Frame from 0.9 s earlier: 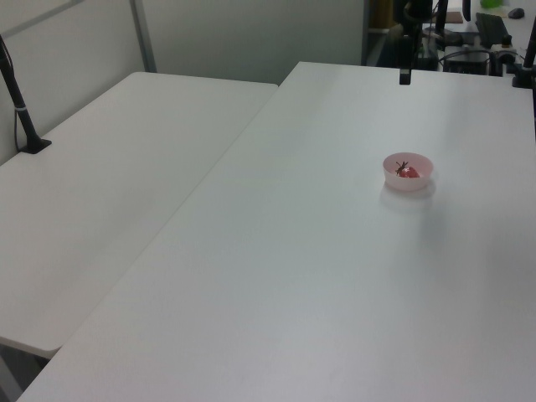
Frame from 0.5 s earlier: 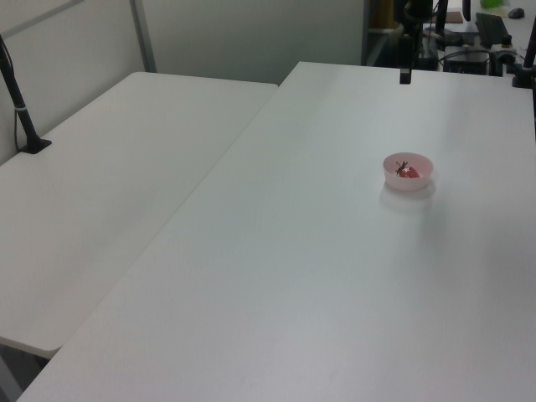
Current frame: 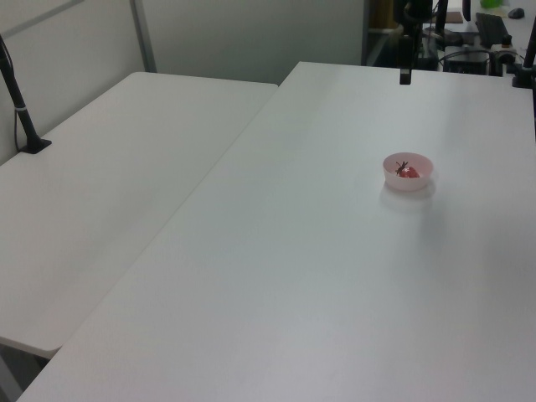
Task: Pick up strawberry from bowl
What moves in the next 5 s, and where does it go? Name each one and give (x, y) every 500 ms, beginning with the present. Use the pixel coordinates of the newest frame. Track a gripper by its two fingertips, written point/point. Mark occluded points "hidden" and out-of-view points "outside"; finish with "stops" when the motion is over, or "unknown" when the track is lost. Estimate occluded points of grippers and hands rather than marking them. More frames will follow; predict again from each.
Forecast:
red strawberry: (408, 173) (408, 173) (408, 173) (408, 173) (408, 173) (406, 173) (408, 173) (409, 161) (431, 131) (450, 123) (459, 129)
robot gripper: (405, 84)/(407, 75) (387, 97)/(390, 87) (388, 133)/(389, 121) (400, 153)/(400, 140) (410, 170)/(409, 157) (414, 180)/(412, 168) (413, 181)/(412, 173) (413, 170)/(413, 162) (436, 141)/(435, 133) (454, 131)/(454, 123) (452, 127)/(453, 118)

